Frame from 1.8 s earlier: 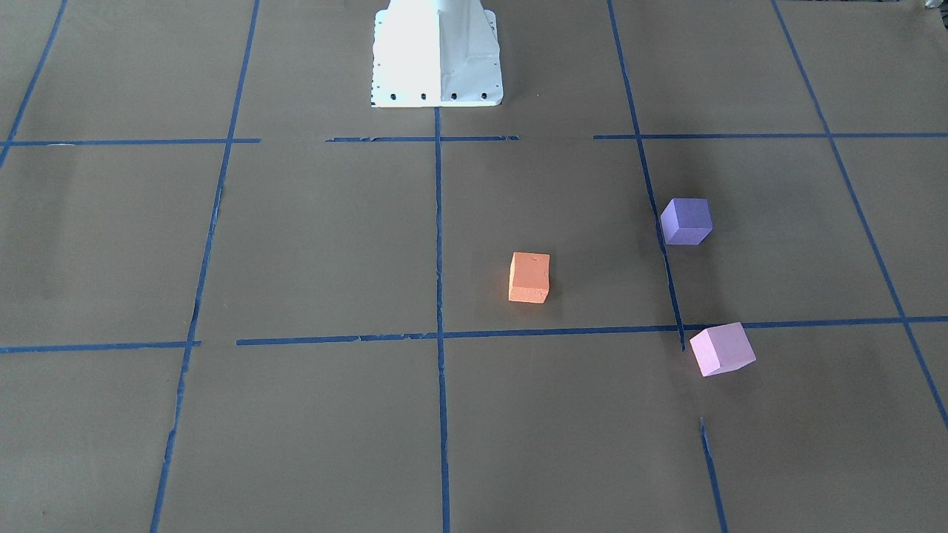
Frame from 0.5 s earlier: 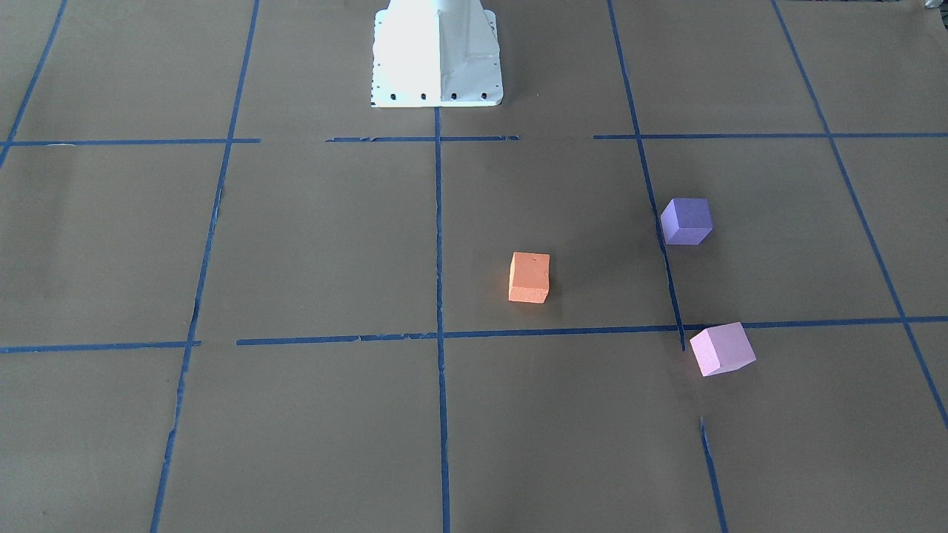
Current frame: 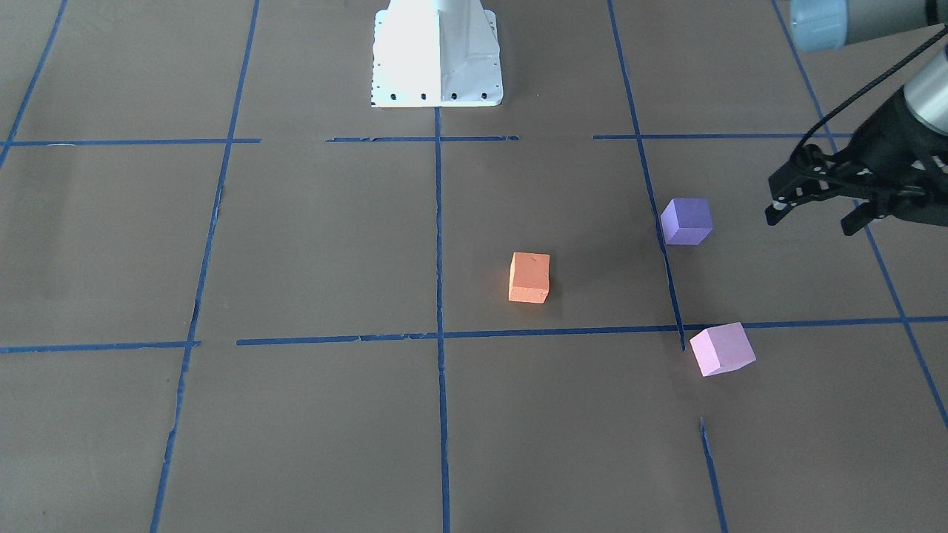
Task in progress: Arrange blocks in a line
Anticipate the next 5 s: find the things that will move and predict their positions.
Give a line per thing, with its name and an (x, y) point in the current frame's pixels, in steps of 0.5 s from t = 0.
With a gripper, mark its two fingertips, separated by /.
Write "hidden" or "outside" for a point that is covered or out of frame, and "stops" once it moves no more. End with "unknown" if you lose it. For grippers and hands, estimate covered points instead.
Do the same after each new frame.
orange block: (529, 277) (529, 277) (529, 277) (529, 277) (529, 277) (529, 277) (529, 277) (532, 276) (543, 275) (613, 268) (671, 263)
robot's left gripper: (843, 230)/(772, 219) (679, 225)/(612, 216) (613, 241)/(553, 236) (584, 257)/(528, 253) (567, 276)/(513, 273) (558, 275)/(506, 273) (553, 279)/(502, 277) (554, 285)/(505, 284) (551, 281)/(521, 281) (622, 268)/(590, 272) (696, 265)/(666, 268)

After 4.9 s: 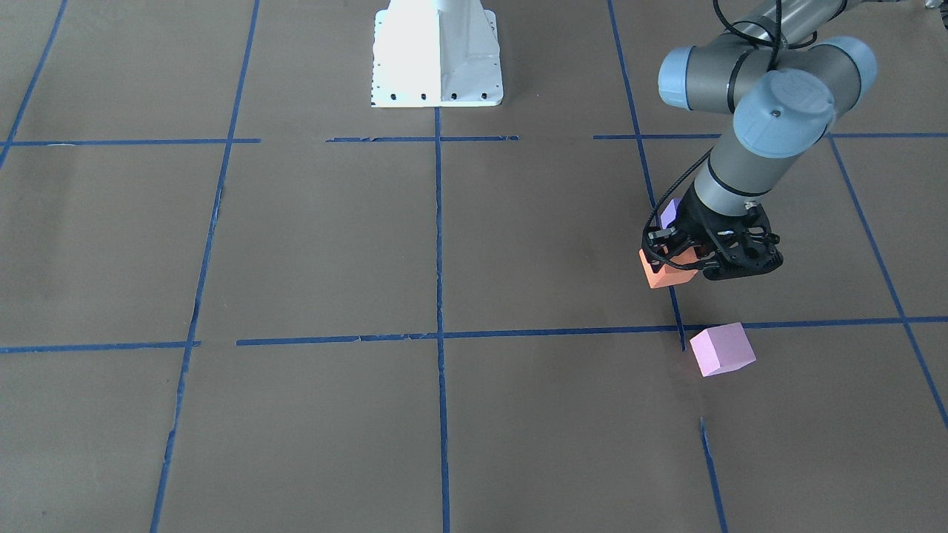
orange block: (668, 262) (681, 268) (694, 274) (704, 278) stops
robot's left gripper: (684, 265)/(654, 269) (712, 266)/(683, 269) (715, 277)/(687, 280) (720, 284)/(693, 286) (720, 283)/(693, 285) (719, 283)/(691, 285) (730, 279)/(682, 281) (731, 275)/(679, 273) (791, 285)/(733, 278) (927, 284)/(858, 278) outside

